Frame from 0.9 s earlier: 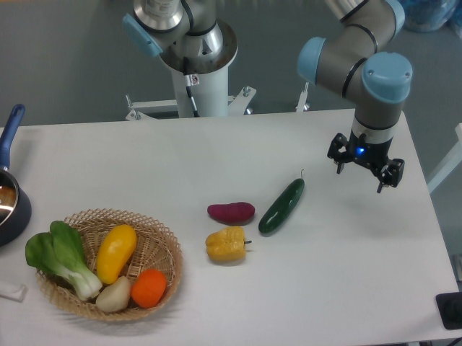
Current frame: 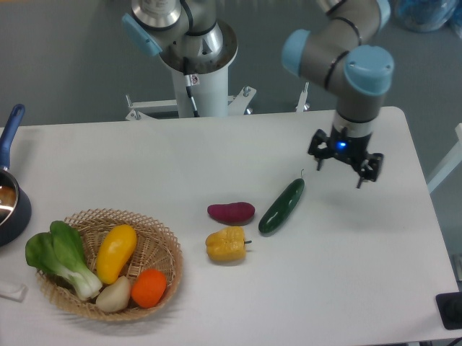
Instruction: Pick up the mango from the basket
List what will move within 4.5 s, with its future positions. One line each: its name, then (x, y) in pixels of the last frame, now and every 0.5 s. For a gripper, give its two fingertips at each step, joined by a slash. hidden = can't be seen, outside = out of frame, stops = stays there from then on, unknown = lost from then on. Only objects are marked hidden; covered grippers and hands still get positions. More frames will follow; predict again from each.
yellow mango: (116, 253) (116, 253) (116, 253) (116, 253) (116, 253) (116, 253) (111, 253) (150, 240) (253, 209) (327, 187)
gripper: (357, 185)/(320, 169) (295, 191)/(260, 174) (213, 209)/(177, 192) (151, 237)/(113, 223) (135, 249)/(97, 237) (133, 252)/(96, 240) (115, 253)/(113, 252) (143, 237)/(140, 236) (261, 214)/(258, 213) (348, 180)/(345, 179)

